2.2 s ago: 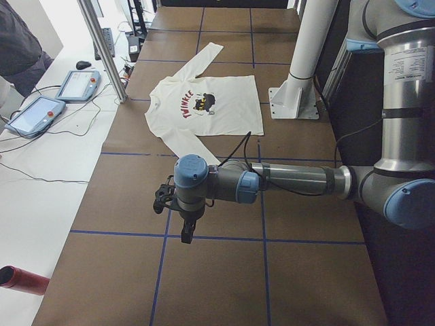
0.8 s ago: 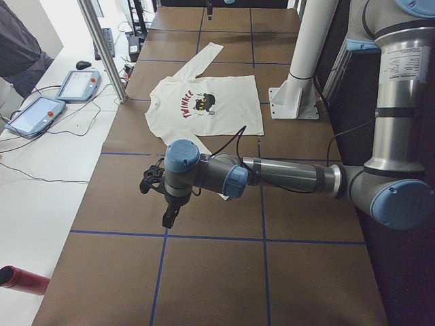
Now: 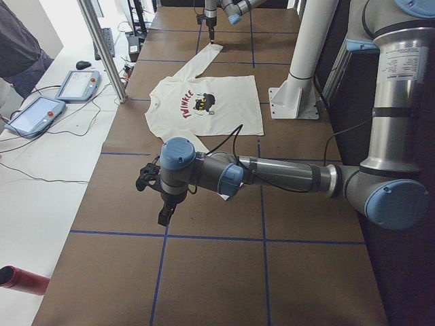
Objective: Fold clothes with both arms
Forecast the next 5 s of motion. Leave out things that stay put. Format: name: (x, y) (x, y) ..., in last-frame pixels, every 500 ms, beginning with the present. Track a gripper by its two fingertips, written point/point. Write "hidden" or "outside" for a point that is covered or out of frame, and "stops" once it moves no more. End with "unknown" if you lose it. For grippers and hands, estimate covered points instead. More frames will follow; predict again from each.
robot's left gripper: (166, 222)/(178, 200) (166, 222)/(177, 200) (166, 222)/(177, 200) (166, 222)/(177, 200) (166, 221)/(177, 199) (165, 221)/(176, 199) (165, 221)/(176, 199) (165, 221)/(176, 199) (164, 232)/(176, 210) stops
robot's right gripper: (213, 45)/(211, 39) (215, 47)/(214, 41) (216, 47)/(215, 42) (216, 48)/(216, 43) (215, 46)/(215, 46) (212, 45)/(212, 45) (194, 41)/(194, 41) (167, 52)/(167, 52) (176, 90)/(176, 90) (186, 109)/(185, 109) (191, 114)/(189, 110)

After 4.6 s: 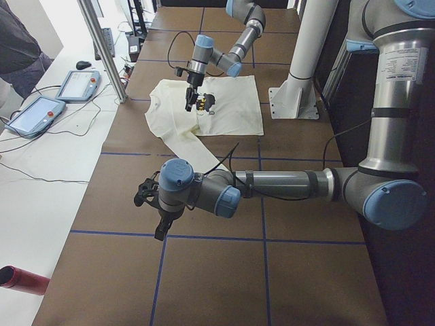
robot's left gripper: (163, 235)/(175, 213) (164, 230)/(174, 208) (184, 207)/(186, 187) (218, 188)/(212, 170) (233, 191)/(225, 175) (235, 195)/(228, 179) (234, 197)/(228, 183) (233, 196)/(228, 185) (231, 191)/(230, 188) (230, 180)/(230, 180) (205, 151)/(205, 151)
robot's right gripper: (189, 112)/(187, 111) (191, 113)/(190, 107) (186, 89)/(188, 80) (186, 61)/(186, 53) (187, 54)/(186, 47) (187, 54)/(186, 47) (187, 54)/(187, 47) (187, 54)/(187, 47) (187, 54)/(187, 47) (188, 53)/(187, 46) (192, 46)/(191, 39)

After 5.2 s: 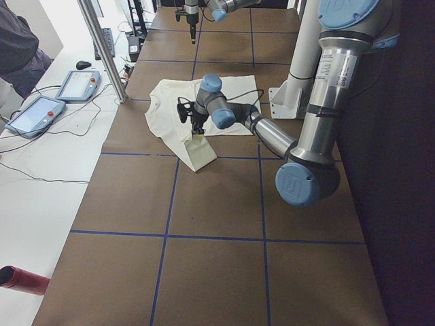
robot's left gripper: (193, 133)/(193, 133) (182, 76)/(182, 75) (184, 63)/(184, 63) (194, 70)/(193, 65) (199, 78)/(196, 65) (206, 92)/(204, 79) (214, 109)/(214, 95) stops
robot's right gripper: (194, 44)/(194, 38) (200, 41)/(200, 34) (200, 41)/(200, 34) (200, 41)/(200, 35) (200, 42)/(200, 35) (209, 55)/(210, 49) (230, 72)/(231, 66) (248, 78)/(249, 72) (251, 80)/(251, 73) (251, 80)/(251, 76) (251, 78)/(251, 78)

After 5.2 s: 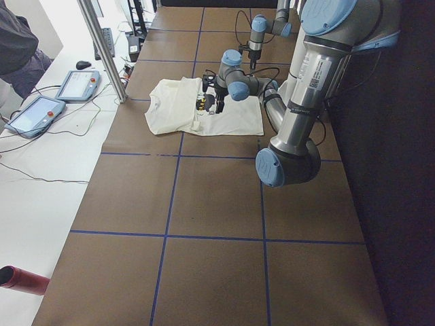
cream long-sleeve printed shirt: (203, 107) (204, 106) (204, 106) (204, 106) (204, 106) (204, 106) (204, 106) (206, 104) (212, 100) (217, 99) (214, 101)
robot's left gripper: (217, 113)/(217, 99) (242, 128)/(237, 114) (262, 133)/(255, 122) (263, 136)/(257, 126) (262, 137)/(257, 129) (261, 135)/(258, 131) (260, 133)/(259, 131) (261, 125)/(261, 125) (268, 111)/(268, 110) (281, 98)/(281, 97) (270, 100)/(270, 100)
robot's right gripper: (251, 78)/(251, 77) (251, 76)/(251, 76) (251, 76)/(251, 75) (250, 76)/(250, 75) (250, 76)/(250, 75) (250, 76)/(250, 76) (250, 75)/(250, 75) (249, 71)/(249, 71) (258, 59)/(258, 59) (267, 51)/(267, 51) (249, 57)/(249, 57)

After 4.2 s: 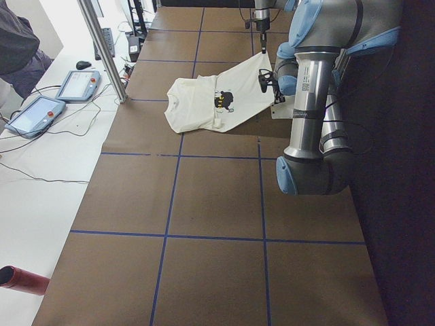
cream long-sleeve printed shirt: (219, 98) (216, 100) (213, 101) (209, 103) (206, 104) (203, 105) stops
robot's left gripper: (276, 103)/(276, 102) (280, 98)/(280, 98) (259, 102)/(259, 102) (230, 104)/(230, 104) (200, 114)/(199, 114) (184, 130)/(184, 130) (182, 129)/(182, 128) (182, 125)/(182, 124) (182, 127)/(180, 114) (187, 118)/(184, 103) (188, 115)/(186, 100)
robot's right gripper: (264, 54)/(264, 54) (263, 52)/(263, 52) (234, 58)/(234, 57) (211, 58)/(211, 58) (196, 63)/(196, 63) (183, 68)/(184, 67) (180, 68)/(180, 68) (181, 70)/(181, 69) (183, 69)/(186, 67) (205, 71)/(208, 67) (212, 80)/(215, 74)

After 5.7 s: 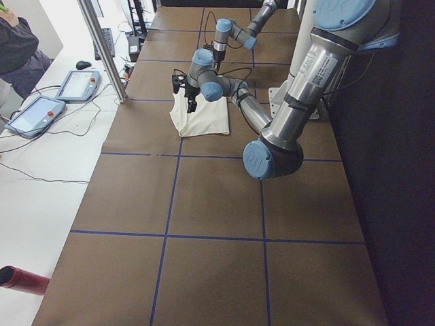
cream long-sleeve printed shirt: (200, 107) (214, 98) (228, 91) (234, 89) (241, 88) (241, 88) (241, 88) (240, 88) (239, 88) (232, 93) (223, 100)
robot's left gripper: (189, 113)/(186, 98) (189, 112)/(186, 98) (189, 112)/(187, 98) (190, 113)/(187, 98) (206, 114)/(202, 100) (235, 114)/(228, 103) (242, 118)/(235, 108) (239, 119)/(235, 113) (236, 116)/(236, 116) (222, 117)/(222, 117) (189, 120)/(189, 120)
robot's right gripper: (215, 79)/(216, 79) (233, 74)/(233, 74) (260, 69)/(260, 69) (279, 67)/(278, 65) (258, 60)/(258, 57) (235, 51)/(237, 50) (232, 51)/(234, 50) (232, 51)/(234, 50) stops

